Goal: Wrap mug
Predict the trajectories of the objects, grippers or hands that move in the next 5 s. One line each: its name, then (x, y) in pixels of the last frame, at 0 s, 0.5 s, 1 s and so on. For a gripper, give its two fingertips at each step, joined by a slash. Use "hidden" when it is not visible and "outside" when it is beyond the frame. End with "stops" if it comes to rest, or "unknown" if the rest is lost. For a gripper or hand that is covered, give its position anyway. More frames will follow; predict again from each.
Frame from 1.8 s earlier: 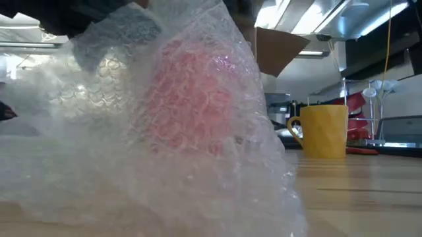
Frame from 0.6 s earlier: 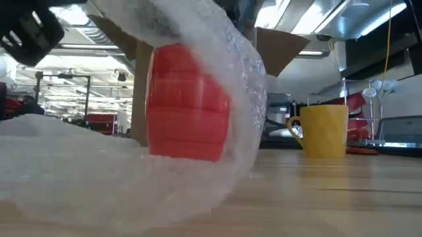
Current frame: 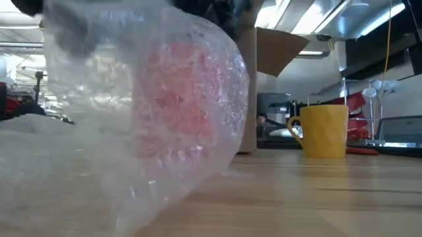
red mug: (180, 105) (179, 105) (169, 105) (164, 106) (164, 106) (163, 105) (163, 105) (162, 105) (157, 105) (151, 104) (146, 104)
clear bubble wrap sheet: (135, 112) (135, 112) (119, 109) (112, 102) (111, 98) (112, 96) (111, 97) (111, 97) (107, 97) (103, 96) (100, 95)
left gripper: (79, 58)/(96, 43) (87, 54)/(123, 47) (36, 38)/(63, 17) (15, 67)/(38, 49) (33, 69)/(81, 39) (49, 62)/(118, 19) (28, 59)/(75, 23) (7, 55)/(32, 26) (9, 73)/(31, 50) (11, 91)/(30, 73) (13, 105)/(30, 92)
right gripper: (148, 30)/(165, 36) (118, 16)/(137, 20) (117, 21)/(135, 27) (100, 31)/(117, 35) (112, 28)/(129, 30) (128, 25)/(145, 26) (127, 34)/(145, 39) (125, 43)/(145, 53) (167, 44)/(184, 41) (209, 46)/(223, 29) (243, 47)/(254, 20)

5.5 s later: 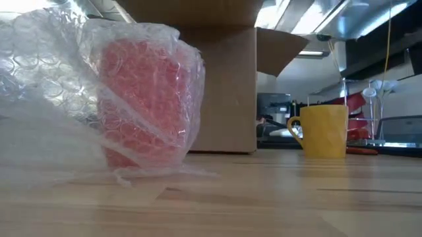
left gripper: outside outside outside (23, 76)/(36, 63) (56, 100)/(63, 89) (82, 118)/(94, 113) (62, 96)/(74, 88) (53, 74)/(68, 63) (75, 51)/(92, 39) (113, 27)/(130, 19) (142, 17)/(159, 11)
right gripper: outside outside outside (293, 115)/(358, 134) (289, 104)/(352, 130) (289, 105)/(350, 129) (288, 105)/(350, 129) (287, 104)/(349, 129) (270, 95)/(334, 120) (234, 73)/(297, 100) (207, 52)/(266, 79)

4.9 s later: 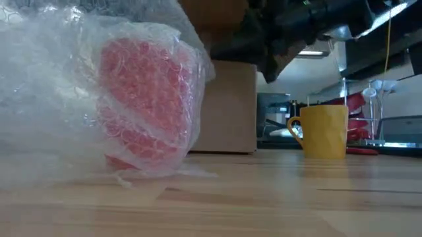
red mug: (146, 104) (146, 104) (146, 104) (146, 104) (146, 104) (137, 103) (130, 101) (128, 101) (123, 101) stops
clear bubble wrap sheet: (102, 90) (104, 88) (103, 88) (102, 88) (101, 88) (97, 89) (94, 90) (93, 90) stops
left gripper: (142, 16)/(158, 10) (145, 20)/(162, 13) (101, 25)/(118, 15) (57, 31)/(75, 18) (13, 36)/(32, 20) (44, 34)/(62, 22) (68, 33)/(85, 23) (51, 46)/(68, 35) (28, 66)/(45, 53) (30, 62)/(47, 49) (55, 44)/(73, 31)
right gripper: (210, 54)/(269, 82) (194, 45)/(255, 65) (176, 42)/(221, 57) (157, 39)/(188, 50) (138, 36)/(155, 43) (111, 23)/(129, 28) (90, 14)/(110, 17) (100, 26)/(119, 33) (111, 43)/(127, 53) stops

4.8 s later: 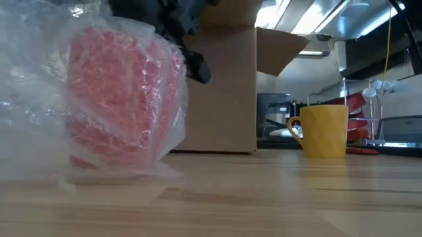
red mug: (122, 100) (121, 100) (120, 100) (119, 99) (98, 97) (94, 95) (111, 98) (127, 100) (130, 101) (126, 101) (122, 101)
clear bubble wrap sheet: (90, 91) (90, 90) (90, 90) (90, 92) (81, 91) (80, 91) (91, 92) (102, 91) (105, 92) (105, 94) (105, 95)
left gripper: (36, 56)/(53, 43) (82, 26)/(102, 13) (89, 26)/(109, 13) outside (26, 46)/(43, 33) (40, 38)/(56, 25) (58, 36)/(75, 23) (78, 36)/(94, 23) (87, 36)/(103, 24) (90, 36)/(104, 25) (92, 36)/(105, 26)
right gripper: (112, 43)/(129, 53) outside (105, 14)/(124, 14) (103, 33)/(119, 41) (86, 39)/(103, 49) (80, 37)/(96, 47) (92, 19)/(113, 20) (103, 8)/(126, 9) (111, 6)/(132, 10) (120, 5)/(139, 10) (129, 3)/(145, 10)

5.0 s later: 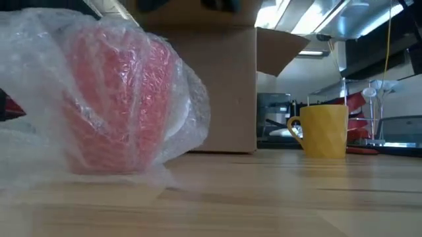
red mug: (122, 101) (127, 101) (123, 103) (119, 102) (115, 101) (114, 101) (114, 101) (115, 101) (111, 86) (109, 34) hidden
clear bubble wrap sheet: (105, 95) (107, 95) (104, 97) (102, 96) (100, 94) (100, 94) (100, 94) (101, 94) (91, 84) (98, 37) hidden
left gripper: (92, 36)/(105, 26) (96, 36)/(112, 26) (92, 40)/(105, 30) (69, 35)/(84, 23) (46, 30)/(63, 16) (30, 30)/(46, 16) (13, 30)/(30, 16) (10, 30)/(26, 16) outside outside (3, 89)/(9, 61)
right gripper: (129, 3)/(145, 10) (119, 23)/(135, 23) (102, 43)/(122, 49) (115, 41)/(134, 41) (129, 40)/(145, 33) (125, 33)/(142, 30) (125, 43)/(145, 43) (129, 49)/(148, 53) (109, 40)/(129, 46) (114, 7)/(134, 8) outside

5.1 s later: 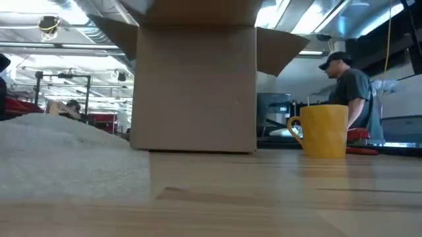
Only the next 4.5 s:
clear bubble wrap sheet: (66, 161) (79, 161) (82, 162) stops
left gripper: (3, 89)/(9, 61) (54, 94)/(59, 89) (97, 94)/(102, 88) (109, 91)/(133, 83) (108, 96)/(142, 83) (107, 100)/(143, 83) (106, 100)/(142, 82) (103, 102)/(136, 87) (100, 106)/(129, 95) (85, 107)/(96, 98)
right gripper: outside (185, 43)/(204, 46) (187, 67)/(207, 71) (191, 88)/(210, 92) (193, 101)/(213, 104) (191, 105)/(218, 109) (188, 101)/(223, 105) outside outside outside

